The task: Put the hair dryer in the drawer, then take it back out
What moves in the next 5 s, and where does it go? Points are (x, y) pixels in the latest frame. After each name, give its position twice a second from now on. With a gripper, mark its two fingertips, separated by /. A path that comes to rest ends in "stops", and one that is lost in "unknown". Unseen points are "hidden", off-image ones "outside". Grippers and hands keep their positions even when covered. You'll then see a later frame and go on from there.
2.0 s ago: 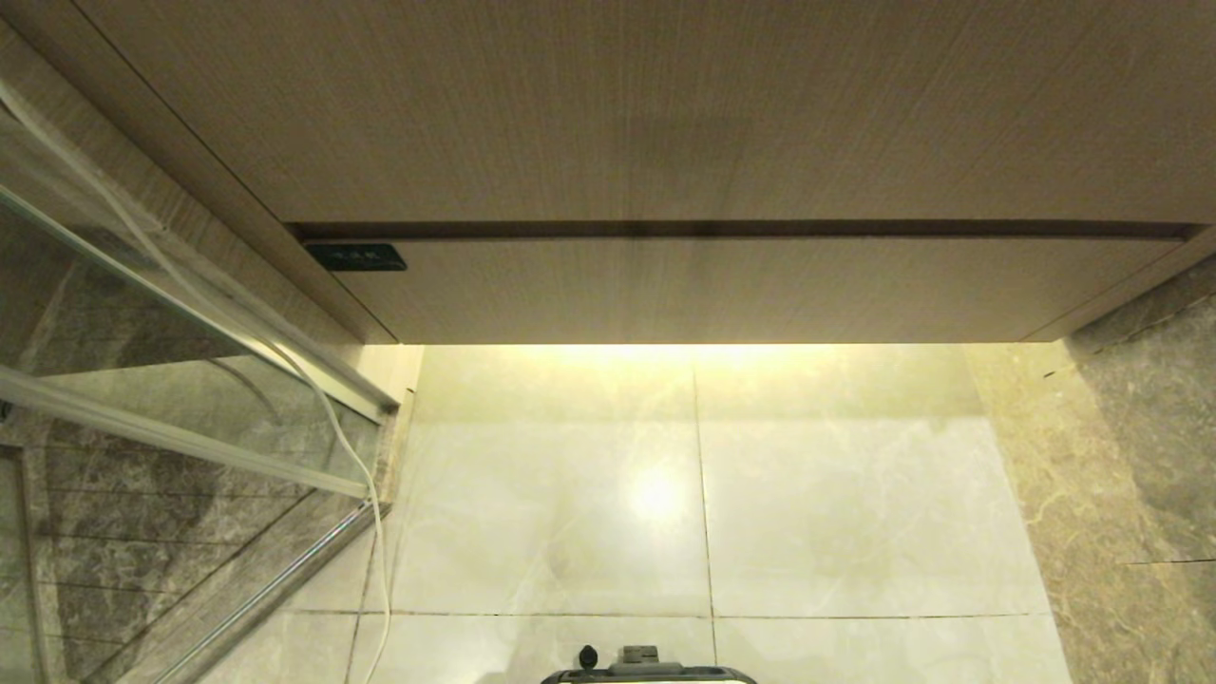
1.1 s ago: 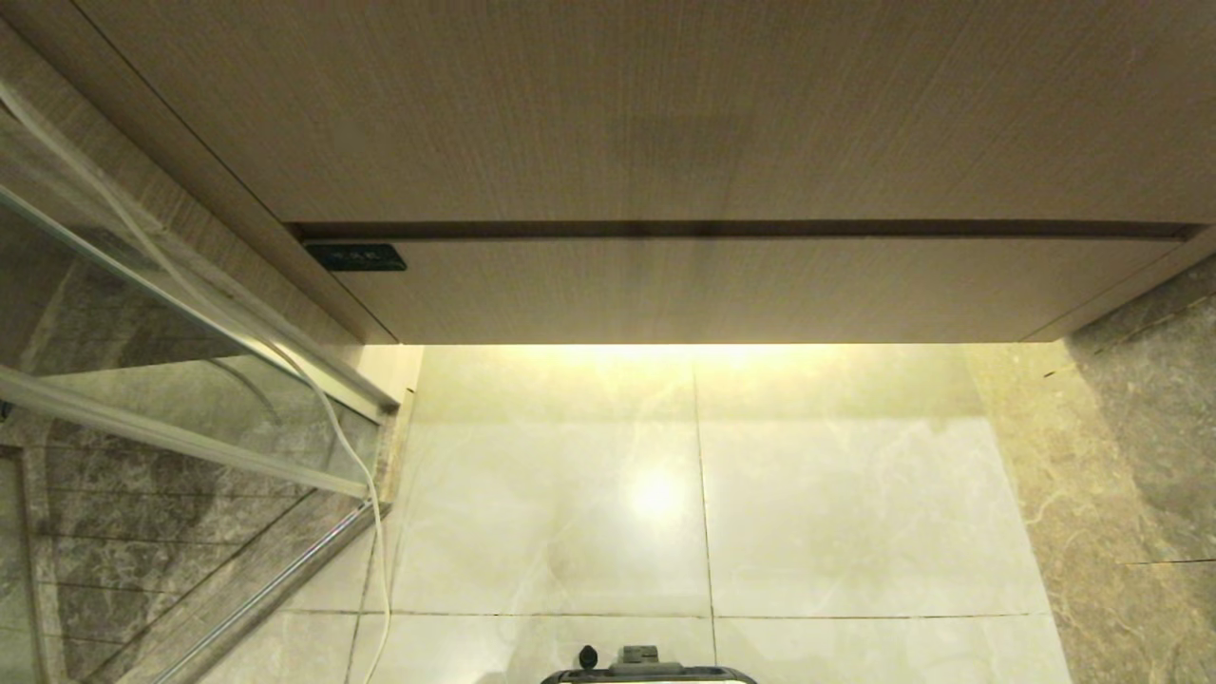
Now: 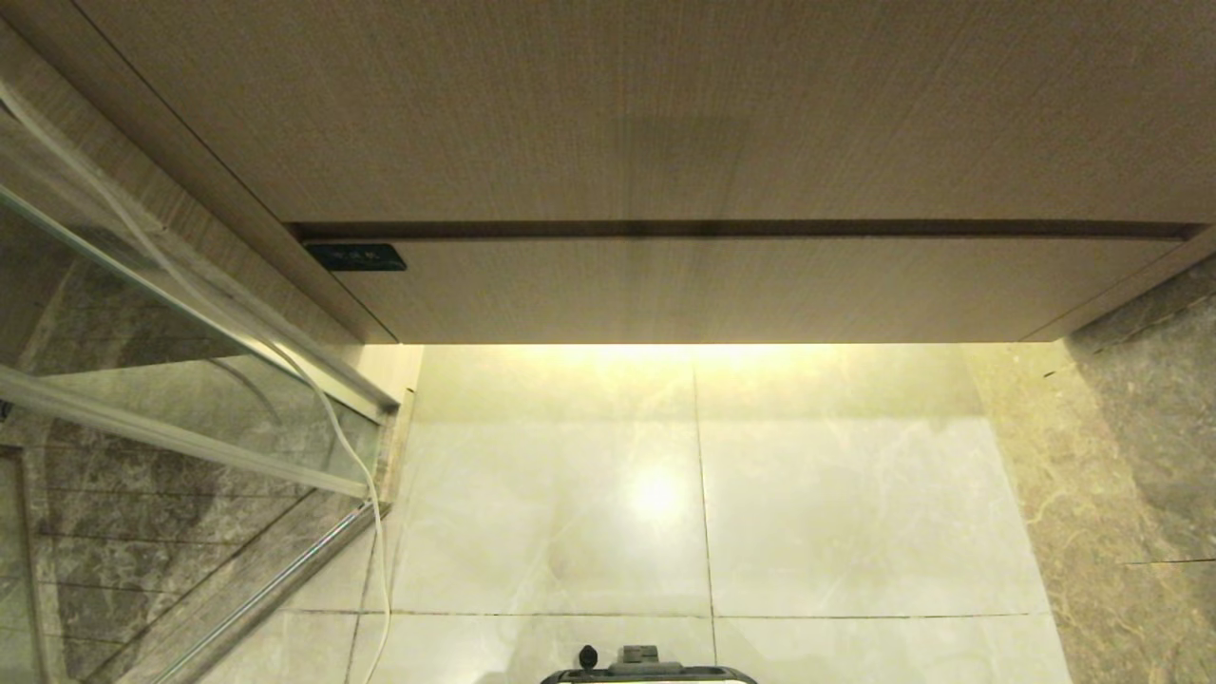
robot's right gripper: outside outside outside outside outside (1067, 404)/(1066, 401) (1017, 386)/(1016, 382) (975, 371)/(975, 368) (974, 378)/(973, 375) (980, 370)/(980, 367) (982, 387)/(981, 384)

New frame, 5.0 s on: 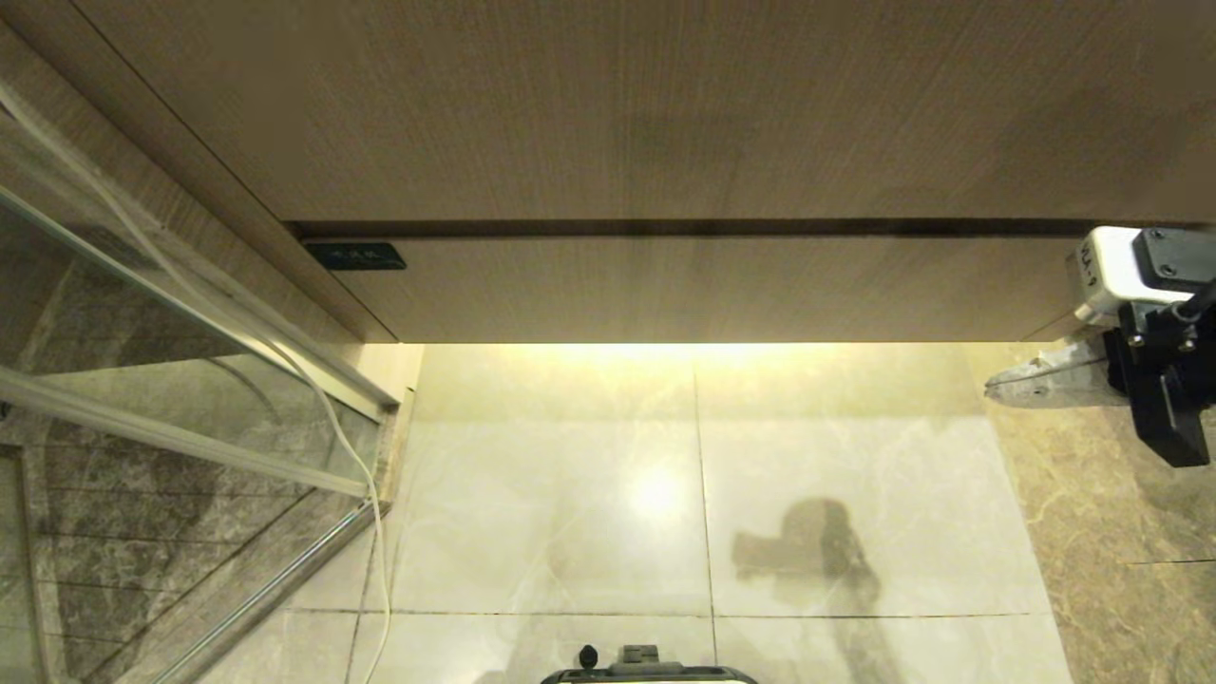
robot's right gripper: (982, 387)/(981, 384) (943, 385)/(941, 365) (874, 375)/(875, 301) (823, 354)/(833, 266) (795, 328)/(812, 238) (785, 326)/(805, 235) (780, 317)/(804, 226) (771, 316)/(795, 228) (760, 311)/(786, 225) (760, 341)/(779, 257) (767, 364)/(782, 280)

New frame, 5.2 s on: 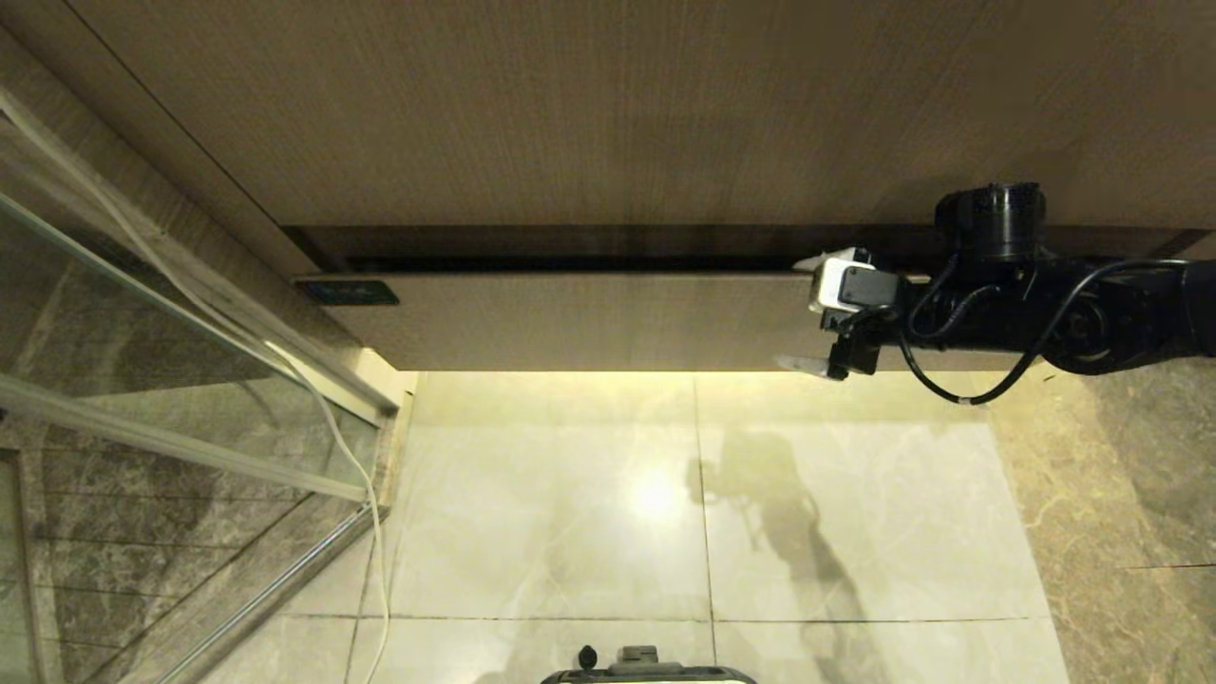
wooden drawer: (732, 312) (734, 346) (736, 375) (738, 401) (739, 437) (739, 452) (739, 452) (739, 452) (735, 455) (730, 460) (725, 467)
robot's right gripper: (775, 386)/(786, 301) (802, 421)/(807, 331) (886, 505)/(871, 398) (1014, 492)/(1002, 396) (1146, 480)/(1146, 476) outside outside outside outside outside outside

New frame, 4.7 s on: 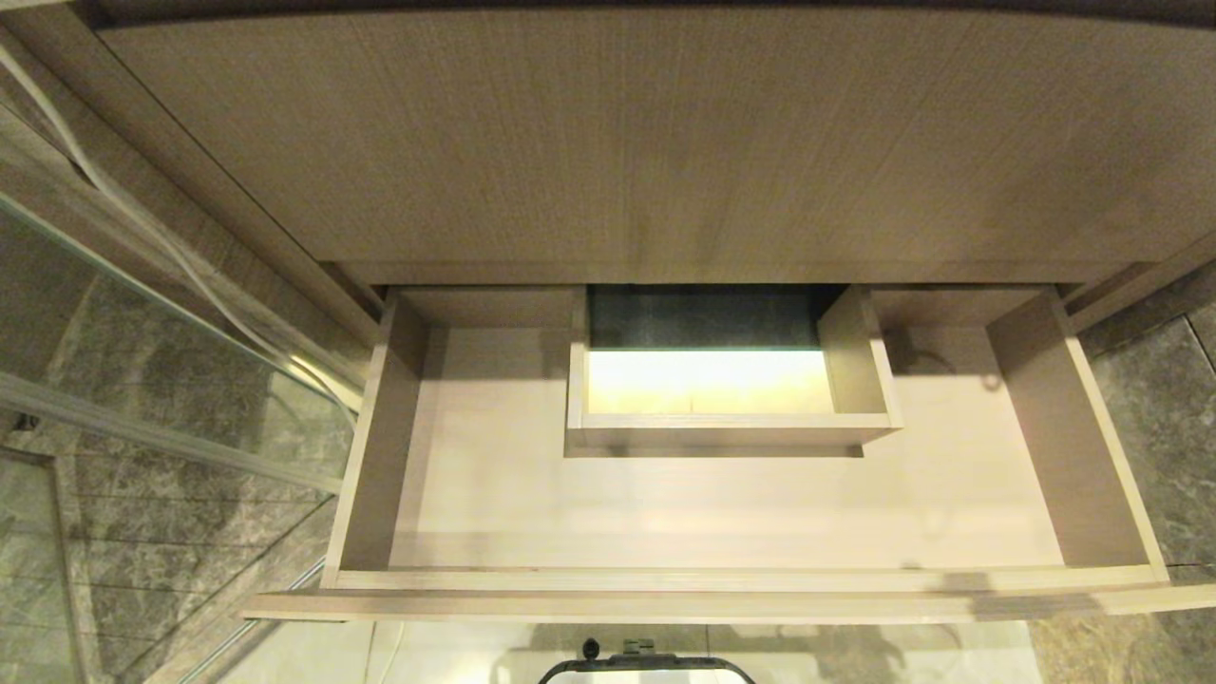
wooden drawer: (728, 462) (722, 472) (718, 481) (715, 486) (714, 496) (720, 540) (723, 581) (726, 610) stops
white hair dryer: hidden hidden (1170, 11) (1137, 33) (1138, 42) (1172, 70) (1198, 111) (1208, 141) stops

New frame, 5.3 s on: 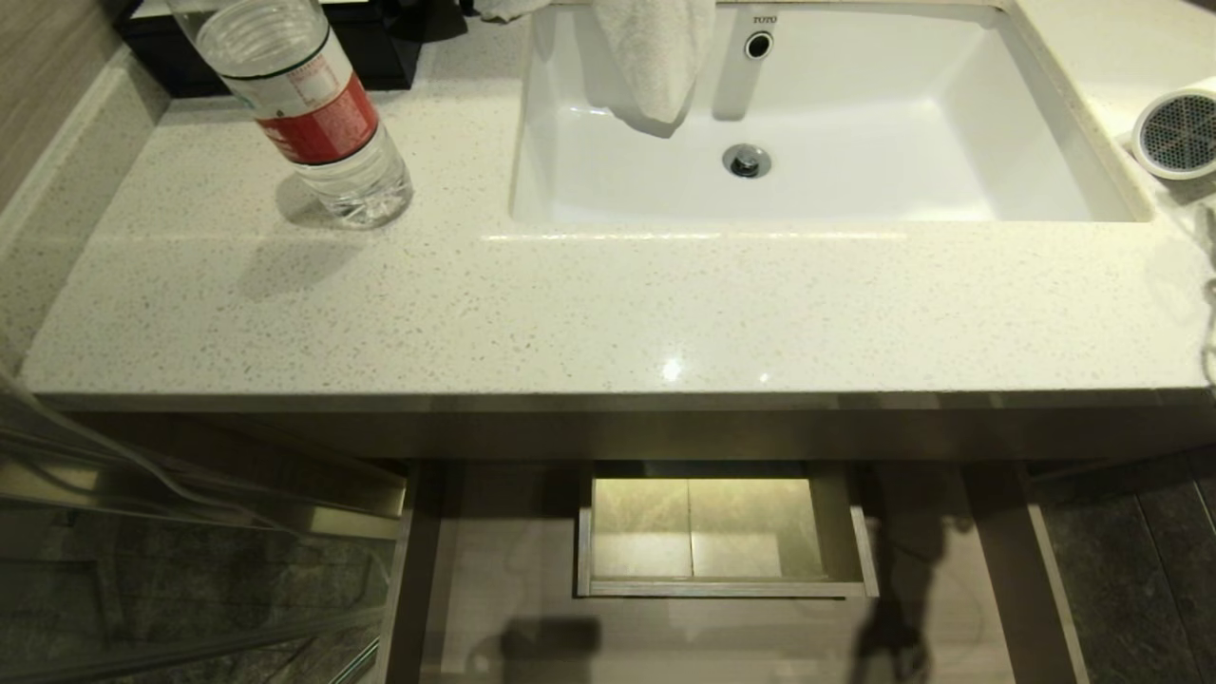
white hair dryer: (1208, 141) (1208, 141) (1208, 142) (1209, 145) (1212, 150) (1212, 153) (1212, 155) (1212, 159) stops
robot's right gripper: outside outside (1205, 221)/outside (1191, 241)/outside (1186, 274)/outside (1183, 285)/outside (1180, 284)/outside (1206, 299)/outside outside outside outside

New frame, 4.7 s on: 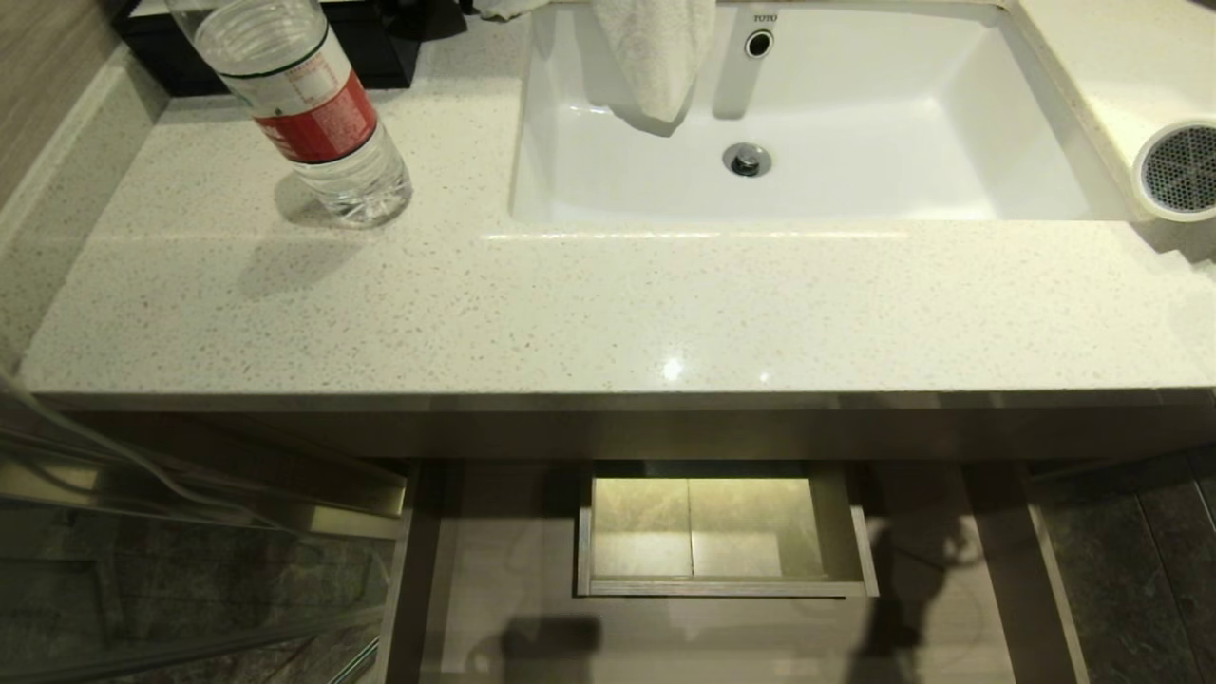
wooden drawer: (726, 610) (726, 610) (726, 610) (725, 603) (723, 569) (718, 528) (713, 482) (712, 460) (716, 448) (723, 436) (730, 434)
white hair dryer: (1212, 173) (1212, 163) (1213, 150) (1214, 138) (1214, 137) (1214, 137) (1214, 138) (1213, 138) (1210, 147) (1207, 165) (1197, 189)

